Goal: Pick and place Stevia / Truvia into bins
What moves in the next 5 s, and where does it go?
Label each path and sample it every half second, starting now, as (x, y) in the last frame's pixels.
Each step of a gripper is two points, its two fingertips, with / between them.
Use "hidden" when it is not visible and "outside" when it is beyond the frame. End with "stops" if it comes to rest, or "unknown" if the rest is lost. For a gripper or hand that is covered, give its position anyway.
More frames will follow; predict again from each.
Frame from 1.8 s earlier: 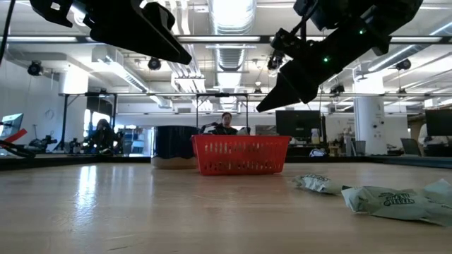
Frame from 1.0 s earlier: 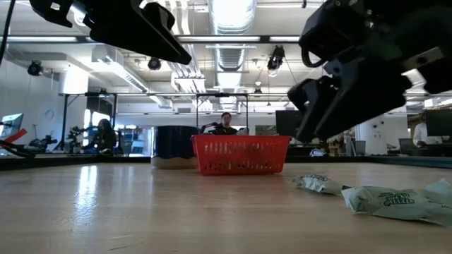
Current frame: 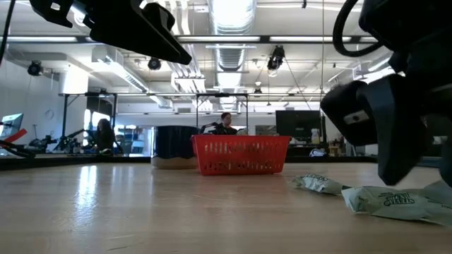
small pale green Stevia packet: (319, 184) (319, 184) (319, 184) (319, 184) (319, 184) (320, 184) (322, 185) (324, 184) (328, 176) (260, 76) (248, 105)
pale green Stevia packet: (404, 203) (402, 201) (396, 199) (387, 202) (380, 205) stops
robot's left gripper: (188, 61)/(179, 59) (188, 61)/(179, 59) (188, 61)/(179, 59) (188, 61)/(179, 59) (188, 61)/(179, 59) (188, 71)/(178, 70) stops
robot's right gripper: (435, 180)/(385, 179) (435, 204)/(402, 201) (425, 218)/(415, 217) (358, 152)/(358, 152) (342, 145)/(336, 145) (330, 174)/(305, 169) (338, 195)/(310, 186) (335, 192)/(316, 186) (323, 182)/(319, 180) (260, 80)/(259, 79) (244, 105)/(244, 105)

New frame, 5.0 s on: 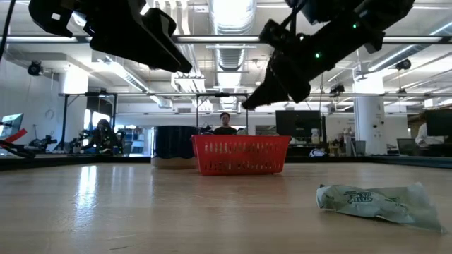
pale green Stevia packet: (380, 205) (380, 205) (380, 205) (379, 204) (375, 203) (370, 196) (307, 124) (259, 89) (242, 102) (231, 124) (222, 142)
robot's left gripper: (188, 70)/(179, 69) (188, 70)/(179, 69) (188, 70)/(179, 69) (188, 70)/(179, 69) (188, 70)/(179, 69) (188, 70)/(178, 69) (188, 71)/(178, 70) (188, 70)/(178, 70) (188, 71)/(178, 70) (188, 71)/(178, 70) (197, 36)/(189, 35)
robot's right gripper: (244, 105)/(244, 105) (250, 114)/(250, 111) (349, 109)/(319, 121) (354, 165)/(308, 166) (366, 207)/(316, 201) (348, 189)/(334, 187) (295, 121)/(295, 121) (252, 73)/(252, 73) (228, 102)/(228, 102) (227, 105)/(228, 105) (237, 67)/(236, 67)

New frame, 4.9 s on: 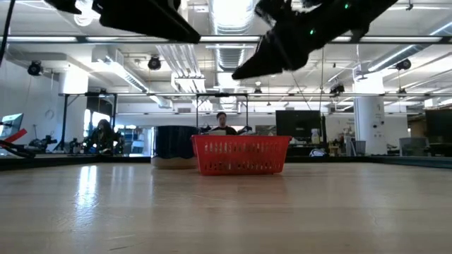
robot's left gripper: (198, 44)/(188, 42) outside outside (125, 11)/(120, 5) (107, 20)/(102, 13) (108, 24)/(102, 18) (109, 38)/(104, 34) (109, 54)/(105, 52) (111, 66)/(108, 64) (115, 61)/(110, 58) (106, 58)/(95, 54)
robot's right gripper: (231, 82)/(232, 81) (265, 11)/(263, 16) (282, 3)/(278, 8) outside outside (377, 3)/(366, 12) (365, 38)/(357, 44) (363, 58)/(355, 62) (362, 62)/(354, 66) (354, 64)/(350, 69) (355, 65)/(350, 69)

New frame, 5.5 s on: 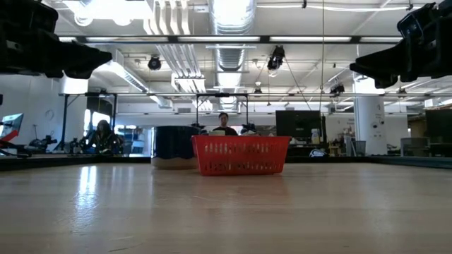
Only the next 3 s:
robot's left gripper: (108, 66)/(98, 64) (109, 71)/(98, 69) (109, 75)/(98, 74) stops

